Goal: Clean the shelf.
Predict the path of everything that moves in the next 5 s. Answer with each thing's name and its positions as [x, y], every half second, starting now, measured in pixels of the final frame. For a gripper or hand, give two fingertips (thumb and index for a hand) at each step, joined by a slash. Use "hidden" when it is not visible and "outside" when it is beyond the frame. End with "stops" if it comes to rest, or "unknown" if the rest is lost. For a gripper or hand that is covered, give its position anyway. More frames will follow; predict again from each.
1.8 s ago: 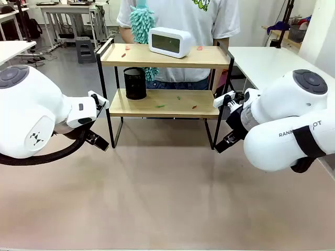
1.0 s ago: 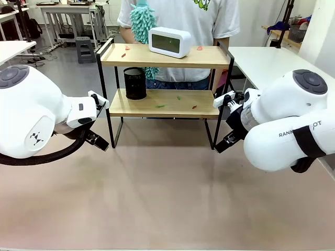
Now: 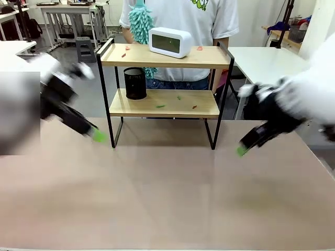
turquoise microfiber duster: [142, 30] [136, 31] [115, 25] [95, 37] [74, 49] [64, 52] stops
hand on the left: [143, 51]/[148, 58] [138, 51]/[142, 58] [122, 46]/[125, 54] [107, 44]/[109, 53] [92, 42]/[93, 51] [84, 40]/[84, 50] [82, 41]/[82, 50] [82, 41]/[82, 51] [81, 40]/[81, 50] [80, 40]/[81, 50] [81, 35]/[80, 43]
robot's left gripper: [100, 139]/[95, 130] outside outside outside outside outside [23, 22]/[29, 55] [43, 29]/[47, 61] [50, 46]/[51, 56] [53, 52]/[53, 53] [53, 54]/[53, 58]
robot's right gripper: [261, 146]/[243, 152] outside outside outside stops

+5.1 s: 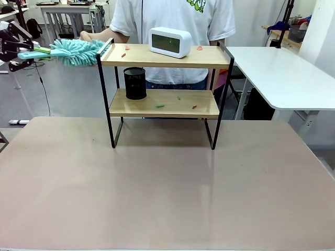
turquoise microfiber duster: [63, 53] [25, 55] [10, 129] [9, 128] [9, 128] [6, 114] [3, 68] [2, 12] [4, 7] [5, 1] [49, 18]
white digital clock: [170, 42] [170, 42] [170, 42] [170, 42] [168, 37] [164, 18] [160, 4] [159, 2] hidden hidden hidden
hand on the left: [82, 33]/[80, 41] [125, 107]/[124, 116] [126, 108]/[127, 118] [126, 108]/[127, 118] [127, 109]/[129, 118] [127, 108]/[128, 118] [126, 108]/[127, 117] [127, 108]/[127, 117] [131, 109]/[132, 118] [136, 109]/[136, 118] [141, 109]/[141, 118]
hand on the right: [204, 110]/[200, 119] [196, 109]/[192, 119] [194, 109]/[191, 118] [182, 88]/[180, 95] [175, 34]/[163, 37] [174, 12]/[160, 11] [170, 3]/[156, 0] [168, 2]/[154, 0] [173, 1]/[160, 0] [178, 0]/[165, 0] [185, 0]/[172, 0]
robot's left gripper: [53, 55]/[52, 59] outside outside outside outside outside outside outside outside outside [55, 23]/[51, 26]

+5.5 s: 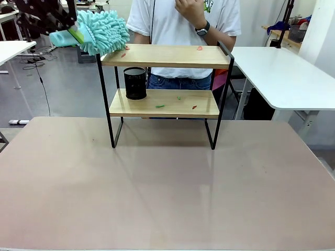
turquoise microfiber duster: [92, 34] [105, 39] [127, 44] [143, 45] [163, 46] [189, 47] [184, 52] [121, 52] [100, 40] [10, 24] [2, 65]
pink scrap: [127, 48] hidden hidden hidden hidden hidden hidden [220, 195] stops
thin red scrap: [124, 55] hidden hidden hidden hidden hidden hidden [191, 153] stops
pink scrap: [199, 48] [199, 48] [199, 48] [199, 48] [200, 48] [212, 50] hidden [234, 130] stops
hand on the right: [192, 0]/[178, 0] [192, 0]/[177, 0] [191, 0]/[177, 0] [192, 0]/[178, 0] [193, 0]/[179, 0] [194, 0]/[180, 0] [194, 0]/[181, 0] [194, 0]/[180, 0] [193, 0]/[180, 0] [193, 0]/[180, 0] [183, 19]/[172, 10]
robot's left gripper: [83, 42]/[79, 44] [98, 50]/[94, 52] [121, 57]/[117, 59] [129, 56]/[125, 58] [161, 61]/[156, 62] [185, 62]/[180, 64] [170, 62]/[166, 63] [92, 60]/[90, 60] [64, 48]/[62, 50] outside outside

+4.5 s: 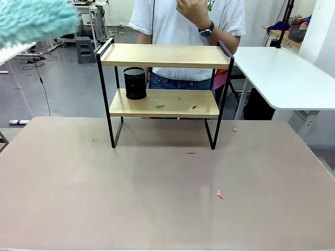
turquoise microfiber duster: [10, 24] [2, 65] [1, 64] [1, 64] [1, 64] [2, 65] [30, 81] [58, 97] [80, 105] [93, 102] [107, 99]
white digital clock: hidden [171, 30] [169, 41] stops
black mesh pen holder: [135, 83] [135, 83] [135, 83] [135, 83] [155, 41] [159, 2] [163, 2] [166, 1] [172, 1] [182, 1] [191, 1]
hand on the left: [148, 109]/[147, 118] [146, 109]/[145, 118] [143, 109]/[142, 118] [140, 109]/[139, 118] [133, 109]/[133, 118] [130, 109]/[132, 118] [132, 109]/[133, 118] [134, 109]/[135, 118] [137, 109]/[138, 118] [143, 109]/[143, 118] [149, 109]/[149, 118]
hand on the right: [193, 0]/[180, 0] [183, 19]/[172, 10] [175, 15]/[169, 9] [144, 71]/[140, 89] [162, 41]/[150, 47] [168, 1]/[153, 8] [172, 1]/[156, 8] [175, 0]/[160, 7] [181, 0]/[166, 6] [191, 0]/[177, 5] [200, 0]/[187, 4]
robot's left gripper: outside outside outside outside outside outside outside outside [41, 123]/[40, 127] [47, 121]/[45, 124] [93, 114]/[90, 116]

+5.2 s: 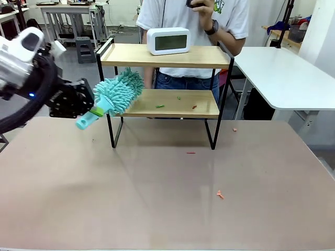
turquoise microfiber duster: [112, 98] [130, 99] [149, 103] [170, 113] [158, 120] [122, 125] [86, 117] [51, 99] [16, 82] [3, 75] [4, 43]
black mesh pen holder: [195, 1] [188, 1] [187, 1] [187, 1] [187, 1] [186, 1] [182, 4] [176, 11] [170, 17] [152, 54] [135, 81]
long green scrap: [160, 106] [160, 106] hidden hidden [195, 175] stops
small green scrap: [178, 98] [178, 98] [178, 98] hidden [209, 168] stops
small red scrap: [194, 107] [194, 107] [194, 107] hidden [197, 172] stops
hand on the left: [152, 109]/[151, 118] [147, 109]/[147, 118] [147, 109]/[147, 118] outside [148, 109]/[147, 118] [148, 109]/[147, 118] [147, 109]/[146, 118] [146, 109]/[145, 118] stops
hand on the right: [204, 0]/[191, 3] [197, 0]/[183, 3] [196, 0]/[183, 3] [196, 0]/[183, 3] [196, 0]/[183, 3] [195, 0]/[182, 4] [191, 3]/[178, 7] [185, 8]/[174, 11] [179, 12]/[170, 15] [160, 47]/[152, 54] [144, 73]/[139, 82]
robot's left gripper: [102, 114]/[99, 116] [123, 115]/[120, 117] [142, 120]/[139, 121] [166, 128]/[163, 129] [144, 144]/[141, 145] [105, 138]/[103, 139] outside outside outside outside outside

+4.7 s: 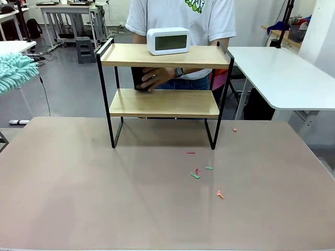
turquoise microfiber duster: [3, 76] [5, 21] [7, 18] [8, 16] [8, 16] [8, 19] [89, 83] [104, 105] [107, 109] [107, 107] [110, 106]
black mesh pen holder: [141, 76] [131, 84] stops
hand on the left: [143, 109]/[143, 118] [144, 109]/[144, 118] [149, 109]/[148, 118] [153, 109]/[153, 118] [160, 109]/[159, 119] [159, 109]/[158, 118] [154, 109]/[154, 119] outside outside outside outside
hand on the right: [148, 68]/[142, 79] [141, 76]/[137, 84] [183, 95]/[180, 104] [217, 111]/[215, 120] [220, 114]/[220, 123] [219, 113]/[218, 122] [211, 110]/[208, 119] outside outside outside outside
robot's left gripper: outside outside outside outside outside outside [24, 85]/[26, 91] [25, 104]/[28, 109] [10, 110]/[15, 115] [21, 104]/[25, 110] [25, 103]/[29, 108]
robot's right gripper: outside outside [294, 74]/[308, 47] [300, 69]/[315, 41] [300, 69]/[313, 41] [270, 61]/[278, 30] [241, 74]/[245, 45] [223, 92]/[225, 67] [201, 100]/[203, 74] [191, 118]/[196, 89] [192, 122]/[196, 104]

